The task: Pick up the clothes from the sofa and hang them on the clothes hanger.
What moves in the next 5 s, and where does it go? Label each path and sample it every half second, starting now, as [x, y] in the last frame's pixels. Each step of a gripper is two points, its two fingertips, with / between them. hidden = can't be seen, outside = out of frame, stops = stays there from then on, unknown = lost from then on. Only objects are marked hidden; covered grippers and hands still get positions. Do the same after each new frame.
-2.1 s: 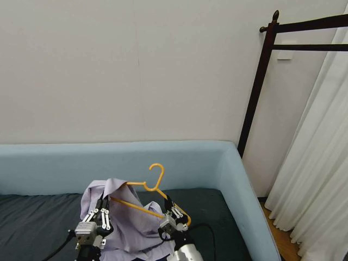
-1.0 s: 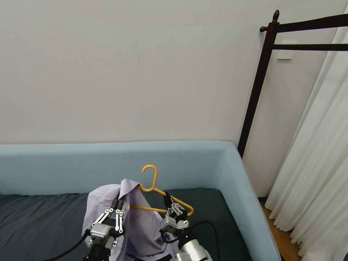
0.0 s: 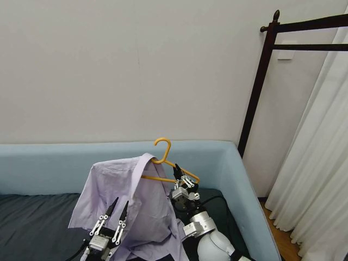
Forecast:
lavender shirt: [130, 211] [139, 211] [127, 219] [122, 223] [125, 224] [123, 224] [119, 234] [117, 243] stops
orange plastic hanger: [151, 166] [162, 163] [150, 172] [141, 177] [137, 178] [130, 175] [117, 192] [103, 211] [98, 219] [101, 217] [102, 214]
robot's left gripper: [118, 200]/[127, 204] [97, 159]/[121, 172] [107, 154]/[121, 176] [105, 172]/[112, 194] [107, 186]/[108, 194] [101, 187]/[102, 189] [87, 201]/[87, 203] [77, 227]/[78, 229] [70, 234]/[71, 235] [74, 231]/[75, 233] [75, 229]/[76, 230]
robot's right gripper: [176, 167]/[175, 167] [188, 163]/[187, 163] [174, 172]/[173, 173] [165, 174]/[165, 174] [164, 169]/[163, 170] [165, 168]/[161, 171] [173, 187]/[160, 198] [171, 205]/[158, 215] [157, 217]/[146, 233] [162, 216]/[153, 227] [164, 221]/[161, 224]

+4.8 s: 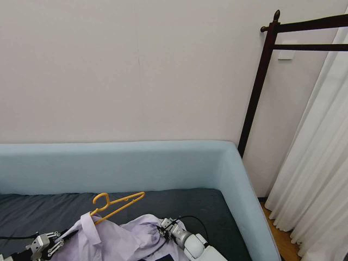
lavender shirt: [119, 245] [118, 240] [124, 219] [133, 212] [139, 217] [141, 207] [130, 206] [119, 188] [117, 189] [120, 196] [123, 202]
orange plastic hanger: [102, 216] [101, 211] [98, 193] [108, 187] [116, 208] [110, 197] [100, 170] [104, 144] [111, 146] [117, 160] [120, 171]
robot's left gripper: [75, 229]/[75, 231] [75, 226]/[76, 227] [73, 205]/[74, 207] [81, 198]/[82, 200] [86, 219]/[87, 221] [81, 208]/[82, 210] [76, 188]/[77, 189] [78, 161]/[79, 162] [83, 162]/[84, 163] [94, 187]/[95, 189] [93, 184]/[93, 185]
robot's right gripper: [164, 219]/[159, 226] [165, 211]/[165, 211] [187, 165]/[187, 165] [200, 157]/[199, 157] [204, 140]/[204, 140] [200, 127]/[200, 127] [187, 151]/[187, 151] [172, 200]/[166, 211] [176, 173]/[159, 188] [160, 170]/[140, 182] [156, 173]/[149, 177]

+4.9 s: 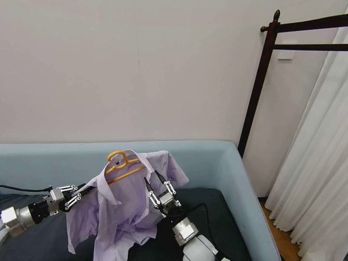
lavender shirt: [123, 202] [122, 202] [122, 201] [123, 199] [119, 197] [123, 211] [129, 219] [130, 219] [132, 219] [147, 184] [163, 177]
orange plastic hanger: [121, 172] [118, 170] [116, 167] [115, 161] [113, 157] [121, 176] [127, 186] [129, 186] [130, 186] [140, 131] [156, 115]
robot's left gripper: [93, 184]/[93, 185] [92, 182]/[93, 183] [88, 178]/[89, 179] [88, 174]/[89, 176] [80, 168]/[80, 170] [89, 182]/[89, 184] [92, 190]/[92, 192] [94, 193]/[94, 195] [94, 185]/[94, 189] [81, 151]/[88, 167] [81, 151]/[99, 166]
robot's right gripper: [157, 173]/[147, 178] [151, 175]/[151, 175] [136, 182]/[136, 183] [148, 195]/[144, 200] [177, 152]/[165, 171] [180, 171]/[176, 197] [172, 181]/[169, 200] [169, 192]/[169, 197] [172, 190]/[172, 191] [186, 145]/[186, 146] [201, 119]/[200, 121]

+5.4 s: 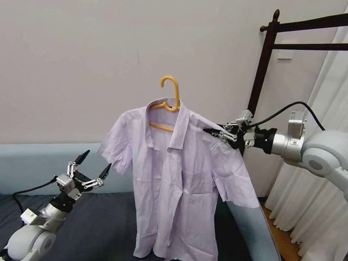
lavender shirt: [177, 177] [182, 169] [191, 171] [196, 171] [199, 168] [202, 163] [204, 165] [204, 166] [210, 162] [257, 140] [282, 128]
orange plastic hanger: [170, 111] [171, 116] [184, 119] [188, 115] [190, 112] [194, 104] [195, 105] [196, 107] [207, 100] [270, 67] [296, 55]
robot's left gripper: [88, 152]/[108, 164] [125, 147]/[141, 166] [177, 146]/[187, 160] [184, 147]/[187, 151] [178, 128]/[178, 128] [178, 138]/[178, 138] [166, 132]/[174, 140] [164, 133]/[176, 144] [108, 171]/[127, 177] [98, 188]/[118, 191] [87, 190]/[109, 193]
robot's right gripper: [207, 127]/[206, 128] [205, 132]/[205, 133] [222, 132]/[221, 133] [223, 131]/[222, 132] [224, 128]/[223, 130] [228, 121]/[227, 122] [229, 124]/[228, 125] [229, 124]/[228, 125] [235, 118]/[234, 119] [298, 88]/[296, 89] [323, 79]/[320, 80]

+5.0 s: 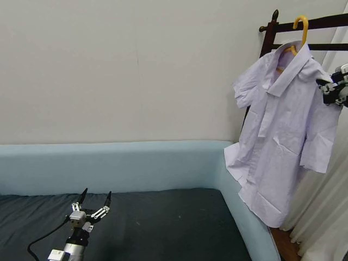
lavender shirt: [282, 128] [288, 133] [300, 132] [312, 126] [319, 127] [307, 124] [299, 123] [291, 123] [289, 126] [286, 129] [285, 133]
orange plastic hanger: [296, 55] [314, 66] [330, 64] [341, 57] [337, 62] [331, 64] [322, 63] [315, 64] [313, 65] [311, 67] [309, 70]
robot's left gripper: [87, 190]/[109, 193] [79, 192]/[102, 194] [85, 191]/[107, 193] [93, 189]/[115, 191] [94, 189]/[115, 192] [96, 190]/[117, 193] [96, 190]/[117, 193] [94, 192]/[115, 195] [93, 192]/[114, 195] [92, 193]/[113, 195] [88, 193]/[109, 194]
robot's right gripper: [323, 79]/[320, 80] [341, 89]/[338, 90] outside/[347, 98] outside outside outside/[347, 91] [341, 86]/[339, 87] [329, 87]/[326, 88] [319, 88]/[317, 88] [314, 88]/[312, 88] [319, 81]/[301, 83]

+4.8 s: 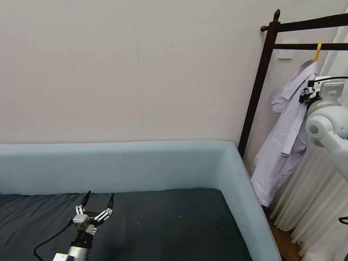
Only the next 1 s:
robot's left gripper: [90, 193]/[112, 195] [74, 193]/[98, 191] [69, 197]/[95, 192]
robot's right gripper: [316, 88]/[307, 88] [286, 93]/[262, 97] [256, 152]/[232, 157]

